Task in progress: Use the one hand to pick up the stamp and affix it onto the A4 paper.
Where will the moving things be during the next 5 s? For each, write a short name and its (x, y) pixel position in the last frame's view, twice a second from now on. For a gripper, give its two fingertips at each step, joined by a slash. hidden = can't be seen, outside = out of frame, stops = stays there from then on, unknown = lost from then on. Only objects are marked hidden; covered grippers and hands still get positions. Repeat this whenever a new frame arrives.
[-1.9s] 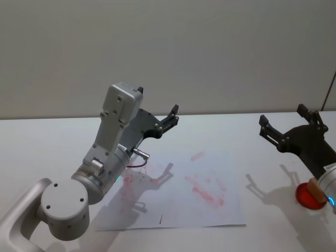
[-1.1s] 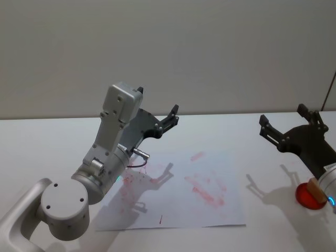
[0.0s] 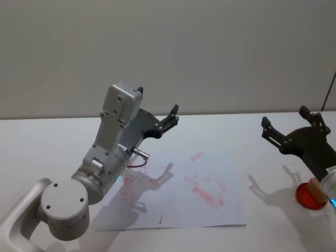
wooden stamp: (318, 192) (318, 192) (318, 191) (318, 191) (318, 191) (317, 191) (310, 188) (295, 174) (271, 162) (236, 164) (205, 181)
robot's right gripper: (264, 122)/(300, 112) (301, 152)/outside (318, 179)/outside (309, 185)/outside (298, 192)/(330, 182) (299, 192)/(318, 186) (305, 191)/(312, 189) (295, 179)/(302, 176) (264, 160)/(270, 156) (223, 159)/(228, 155) (187, 177)/(192, 172)

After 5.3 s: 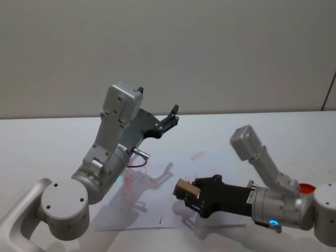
wooden stamp: (186, 191) (187, 207) (188, 211) (191, 181) (211, 151) (250, 138) (280, 152) (300, 174) (317, 193) (316, 196) (314, 199)
ink-stained A4 paper: (172, 188) (172, 189) (173, 191) (173, 183) stops
robot's right gripper: (178, 194)/(182, 188) (180, 214)/(183, 208) (182, 217)/(185, 211) (180, 188)/(183, 182) (200, 148)/(205, 143) (240, 137)/(246, 133) (285, 152)/(292, 149) (304, 182)/(311, 179) (309, 196)/(318, 192) (303, 202)/(325, 192) (300, 205)/(329, 192)

